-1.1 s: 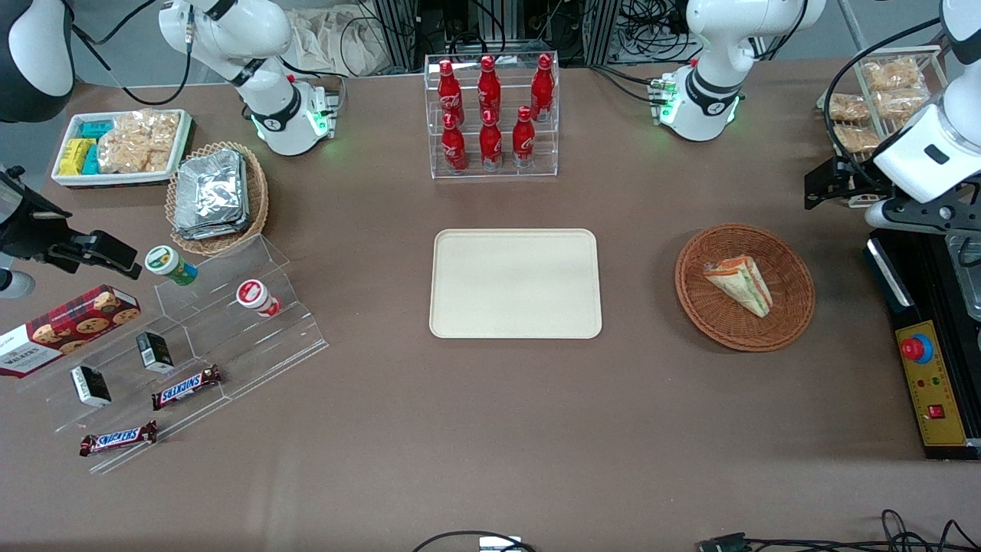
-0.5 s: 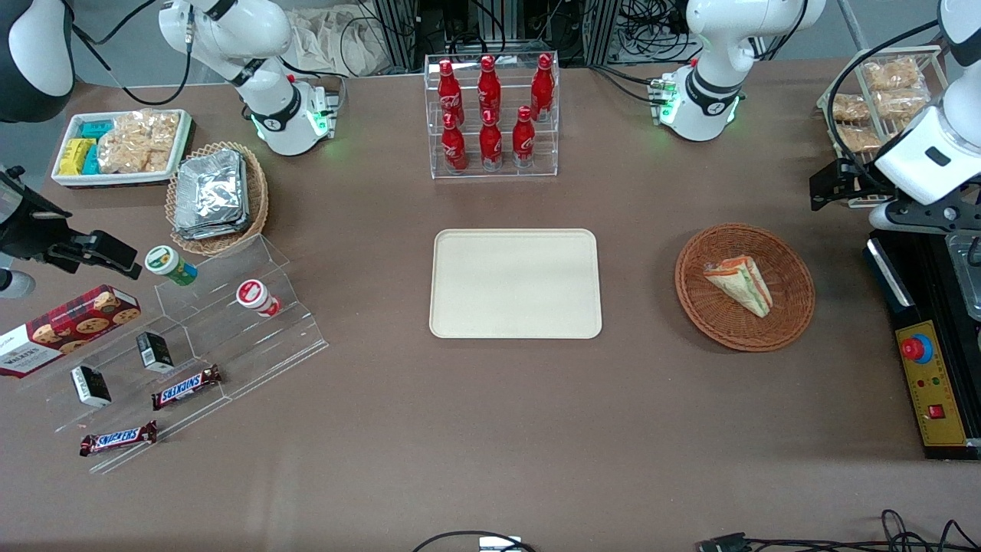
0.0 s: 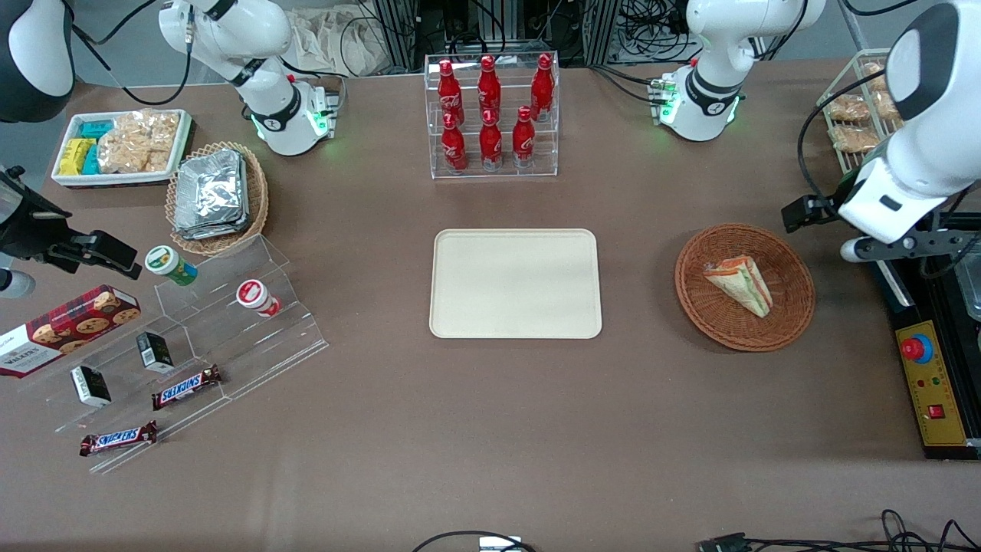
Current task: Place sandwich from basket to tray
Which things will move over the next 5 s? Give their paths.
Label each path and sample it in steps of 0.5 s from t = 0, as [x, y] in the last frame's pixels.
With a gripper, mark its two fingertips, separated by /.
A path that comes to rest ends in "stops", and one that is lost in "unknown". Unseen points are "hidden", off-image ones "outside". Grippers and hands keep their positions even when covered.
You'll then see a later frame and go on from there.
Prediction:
wrapped triangular sandwich: [740, 284] [740, 284] [740, 284] [740, 284] [740, 284] [740, 284] [740, 284] [740, 284] [732, 282] [696, 276] [639, 272]
gripper: [790, 227]/[848, 221] [760, 250]/[806, 234] [743, 265]/[780, 242] [729, 281]/[761, 257] [723, 283]/[754, 260] [729, 282]/[755, 260] [736, 279]/[746, 271] [744, 271]/[751, 268] [733, 261]/[742, 260] [693, 253]/[702, 254] [639, 247]/[647, 247]

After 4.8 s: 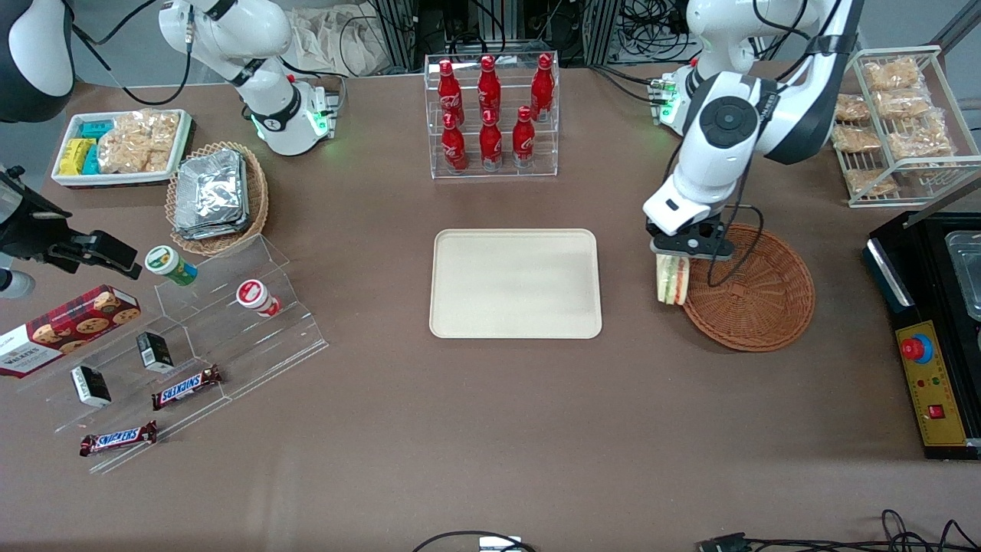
wrapped triangular sandwich: [671, 273] [607, 271] [588, 275] [570, 279] hidden hidden hidden [563, 281] stops
gripper: [670, 249]/[679, 250] [602, 245]/[611, 246] [578, 249]/[586, 250] [561, 261]/[569, 262] [561, 265]/[569, 266] [547, 266]/[576, 268] [548, 281]/[590, 277] [604, 319]/[651, 305] [667, 338]/[713, 315] [707, 325]/[755, 304] [781, 272]/[837, 262]

